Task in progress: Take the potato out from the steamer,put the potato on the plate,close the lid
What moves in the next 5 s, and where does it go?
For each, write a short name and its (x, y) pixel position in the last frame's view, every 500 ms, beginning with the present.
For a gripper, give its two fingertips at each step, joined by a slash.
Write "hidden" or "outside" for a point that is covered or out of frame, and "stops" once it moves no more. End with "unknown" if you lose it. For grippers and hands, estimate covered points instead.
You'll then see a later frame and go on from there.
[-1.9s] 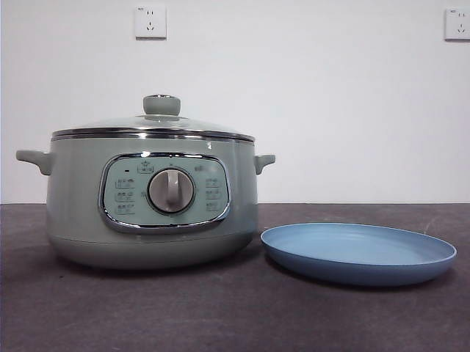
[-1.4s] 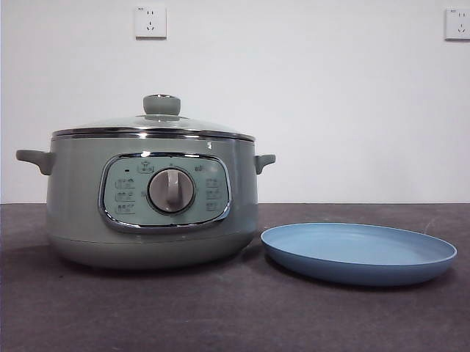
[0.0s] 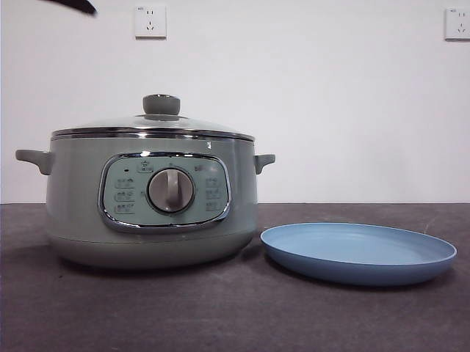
glass lid with knob: (154, 124) (154, 124) (154, 124) (153, 124) (154, 97) (155, 59) hidden hidden hidden hidden hidden
left gripper: (95, 13)/(143, 0) (134, 84)/(188, 65) (138, 111)/(188, 102) (142, 116)/(182, 112) (145, 83)/(177, 82) (144, 38)/(177, 40) outside outside outside outside outside
right gripper: outside outside outside outside outside outside outside (177, 8)/(218, 34) (129, 127)/(188, 140) (132, 168)/(182, 174) (178, 102)/(216, 99)

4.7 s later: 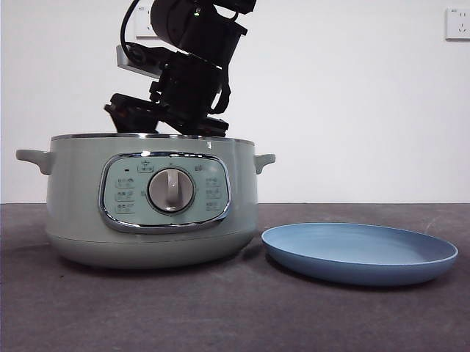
glass lid with knob: hidden hidden (95, 0) hidden hidden hidden hidden hidden (160, 64) (162, 112) (154, 124)
orange-brown potato: hidden (213, 78) (299, 13) (352, 148) (359, 238) (356, 237) stops
left gripper: outside outside outside outside outside outside outside outside (151, 37)/(183, 38) (155, 95)/(185, 96) (147, 114)/(177, 112)
right gripper: (132, 183)/(180, 187) (199, 68)/(232, 61) (289, 3)/(311, 2) (330, 144)/(368, 129) (338, 230)/(377, 221) (325, 192)/(383, 190) (332, 105)/(402, 115) (358, 1)/(427, 22) outside outside outside

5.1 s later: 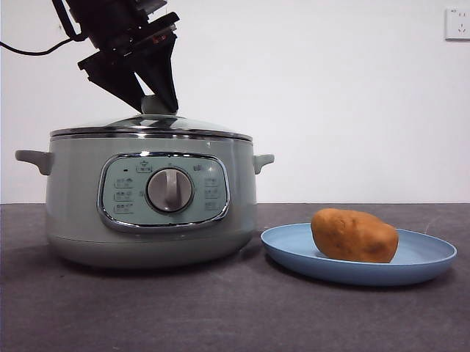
left gripper: (145, 114)/(175, 112) (131, 100)/(179, 87) outside outside outside outside outside outside outside outside outside

